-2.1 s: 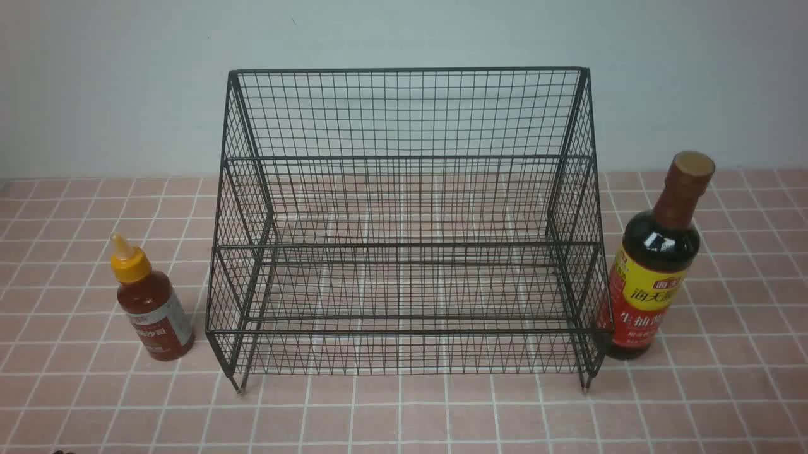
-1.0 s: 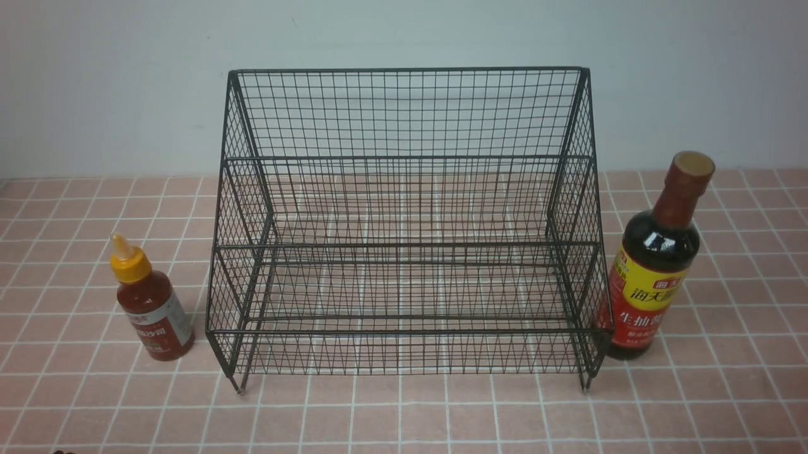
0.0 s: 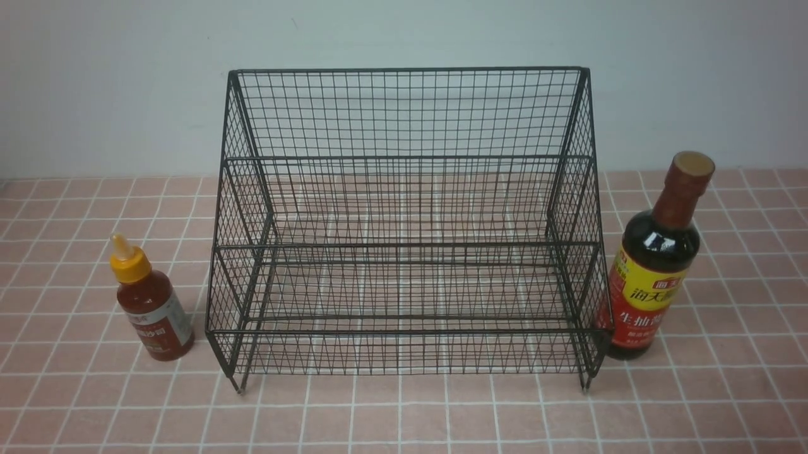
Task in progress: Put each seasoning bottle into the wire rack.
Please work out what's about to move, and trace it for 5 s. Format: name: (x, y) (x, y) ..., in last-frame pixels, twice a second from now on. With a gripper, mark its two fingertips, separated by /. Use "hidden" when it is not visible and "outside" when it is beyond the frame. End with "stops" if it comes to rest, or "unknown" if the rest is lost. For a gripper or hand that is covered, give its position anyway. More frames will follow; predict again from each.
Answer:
red sauce squeeze bottle with yellow cap: (151, 306) (151, 306) (151, 306) (153, 292) (155, 269) (157, 246) (244, 258) (280, 277) (290, 302) stops
robot's left gripper: outside (49, 191)/(74, 190) (69, 199)/(126, 191) (101, 242)/(151, 236) (108, 224)/(140, 221) (86, 146)/(124, 148) (235, 172)/(267, 176) (262, 214)/(292, 218) (273, 242)/(310, 248) (242, 219)/(280, 234) (89, 225)/(89, 225)

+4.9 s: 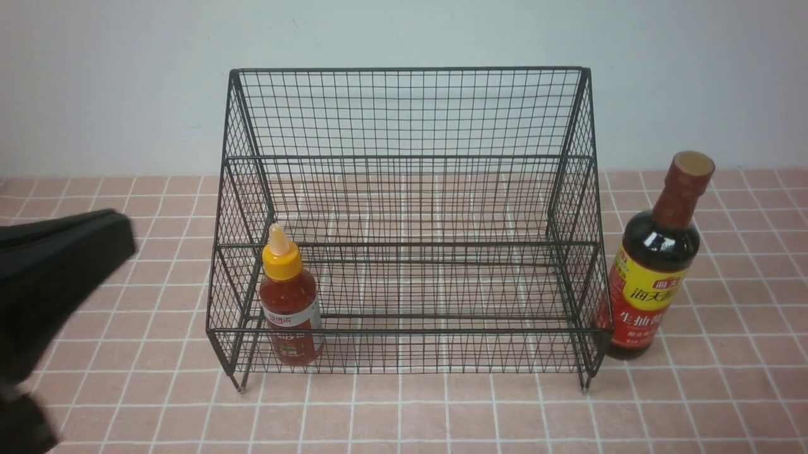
dark soy sauce bottle: (654, 264) (654, 264) (654, 264) (654, 264) (654, 264) (654, 264) (654, 264) (654, 264) (654, 264) (659, 263) (629, 218)
robot's left gripper: (134, 229)/(134, 229) outside outside stops
robot's right gripper: outside outside outside outside outside outside outside (734, 103)/(767, 99) (652, 147)/(714, 142) (649, 177)/(678, 174) outside

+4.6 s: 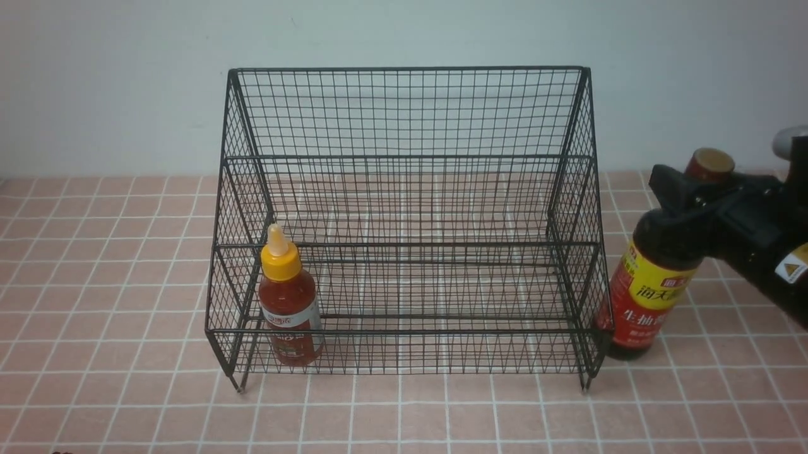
dark soy sauce bottle: (660, 262) (622, 207) (583, 152) (552, 117) (552, 167) (550, 207) (542, 208) stops
robot's right gripper: (654, 175)/(683, 171) outside outside outside (532, 89)/(561, 82) (533, 127)/(561, 119) (565, 48)/(622, 34) outside outside outside outside

